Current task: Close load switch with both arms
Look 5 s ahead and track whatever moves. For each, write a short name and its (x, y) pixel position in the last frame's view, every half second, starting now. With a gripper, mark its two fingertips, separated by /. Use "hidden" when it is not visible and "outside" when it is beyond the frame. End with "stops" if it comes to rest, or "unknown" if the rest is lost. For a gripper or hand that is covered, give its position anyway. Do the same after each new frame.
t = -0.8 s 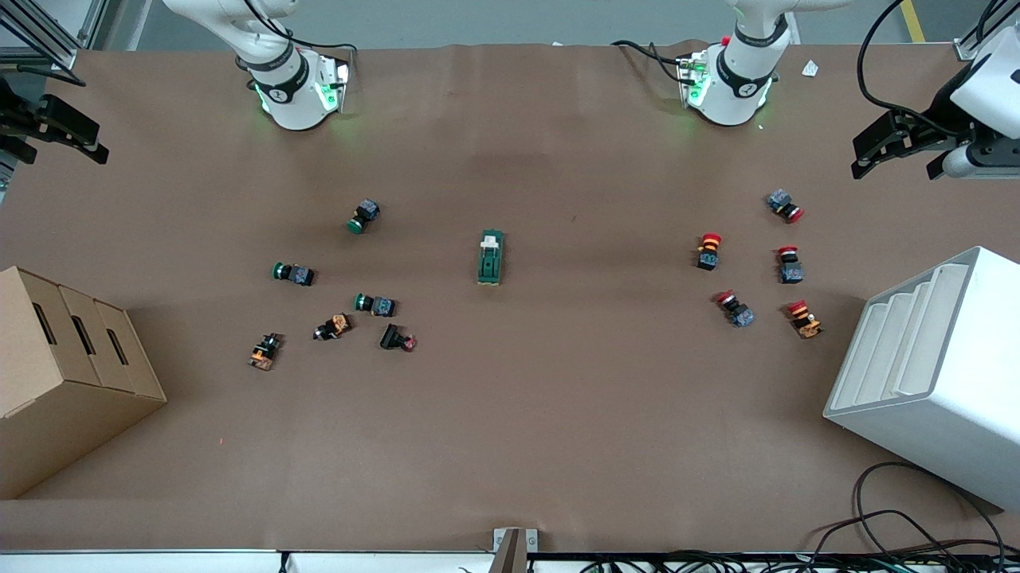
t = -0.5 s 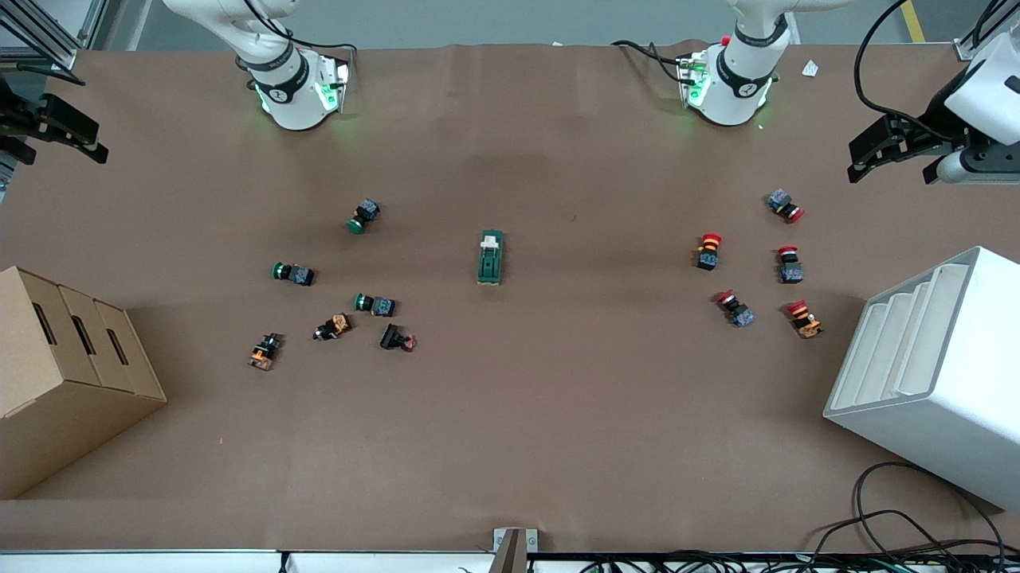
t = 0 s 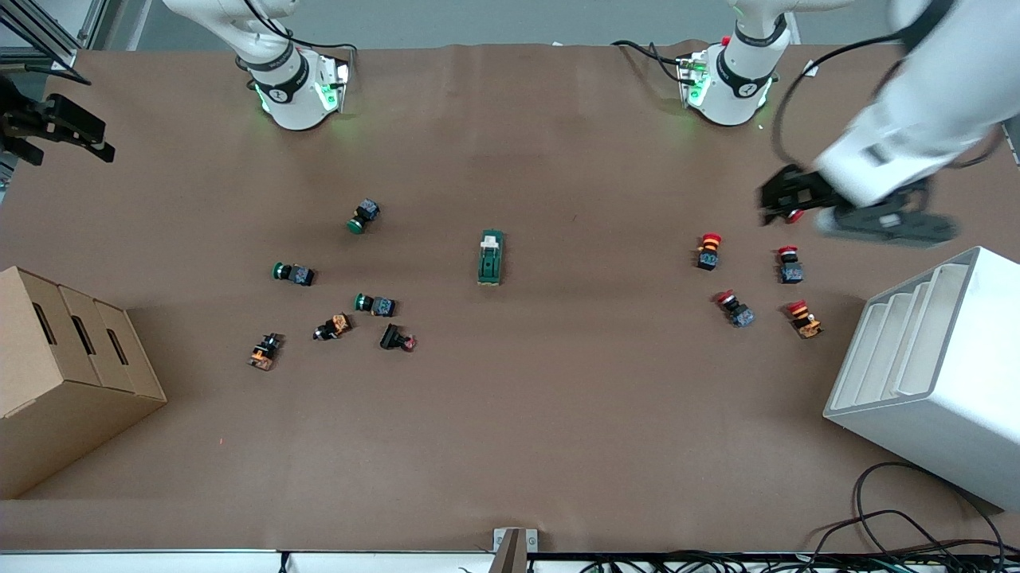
robot's left gripper: (771, 219)/(836, 227) (584, 235)/(638, 236) (495, 224)/(541, 217) (460, 215)/(500, 209) (462, 220)/(501, 217) (468, 229)/(507, 228) (472, 235)/(510, 235) stops
robot's right gripper: (44, 159)/(111, 156) (113, 161)/(174, 166) (263, 210)/(313, 231) (360, 274)/(398, 303) (415, 266)/(448, 295) (458, 255)/(487, 282) (476, 241)/(505, 267) (485, 233)/(514, 258) (486, 240)/(513, 266) (485, 255)/(513, 283) (492, 266)/(519, 294)

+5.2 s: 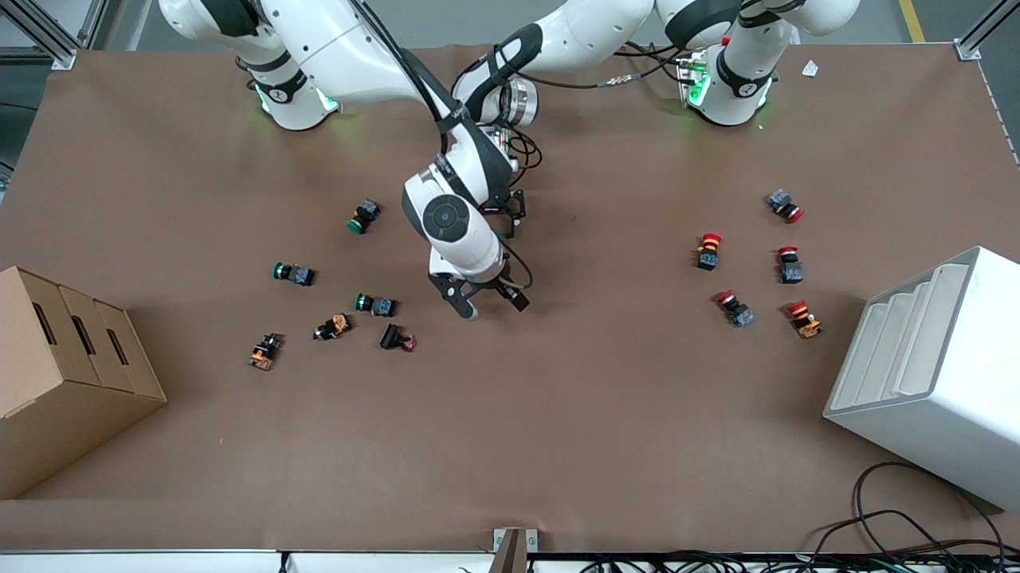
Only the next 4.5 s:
robot's left gripper: (474, 238)/(512, 238) (476, 241)/(514, 241) (476, 243)/(514, 243) (469, 237)/(508, 232) (449, 225)/(492, 211) (494, 252)/(544, 232) (605, 271)/(667, 256) (770, 233)/(843, 228) (844, 200)/(916, 201) (841, 187)/(910, 188)
robot's right gripper: (494, 274)/(520, 302) (483, 292)/(509, 320) (470, 305)/(498, 331) (321, 331)/(365, 348) (138, 308)/(195, 312) (64, 242)/(131, 242) (45, 207)/(113, 206) (40, 178)/(110, 176) (41, 168)/(109, 166) (44, 168)/(112, 166)

